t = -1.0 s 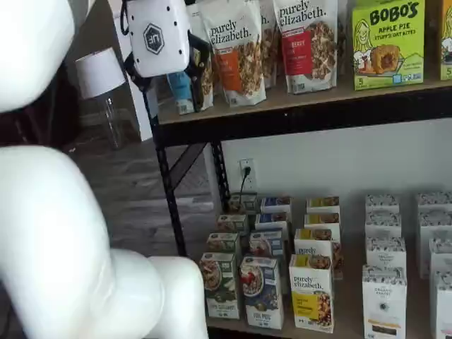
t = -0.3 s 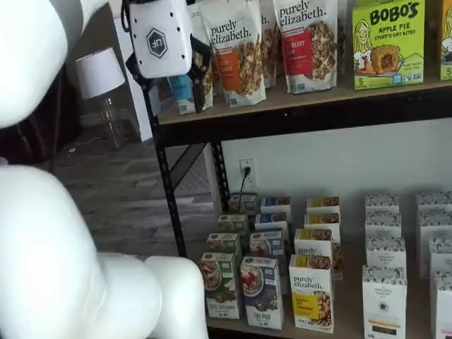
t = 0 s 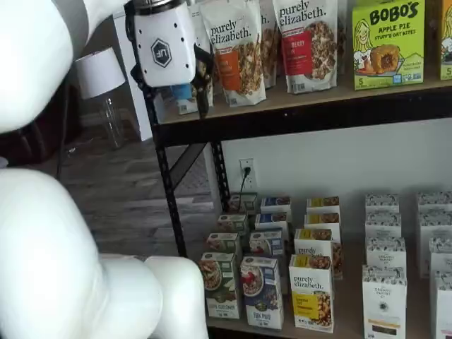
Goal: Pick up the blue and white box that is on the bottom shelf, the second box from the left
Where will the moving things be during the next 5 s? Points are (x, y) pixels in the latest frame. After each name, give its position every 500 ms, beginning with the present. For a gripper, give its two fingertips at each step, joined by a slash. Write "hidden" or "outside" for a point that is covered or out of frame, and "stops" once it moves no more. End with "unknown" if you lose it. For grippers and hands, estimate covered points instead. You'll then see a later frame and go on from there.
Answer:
gripper: (162, 116)/(202, 113) (175, 138)/(213, 136) (184, 159)/(221, 158) (189, 180)/(224, 180) (194, 203)/(228, 204) (199, 223)/(231, 223) (202, 236)/(233, 236) (206, 245)/(237, 246) (209, 260)/(239, 261) (212, 267)/(241, 268) (216, 269)/(244, 271)

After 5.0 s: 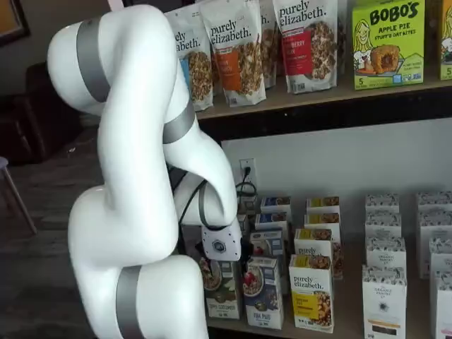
gripper: (216, 269)/(244, 271) (219, 271)/(247, 272) (223, 274)/(250, 275) (227, 275)/(254, 276) (232, 273)/(258, 273) (234, 273)/(261, 274) (233, 276)/(259, 278) (234, 274)/(261, 275) (234, 273)/(261, 275) (232, 275)/(259, 277) (230, 278)/(257, 281)

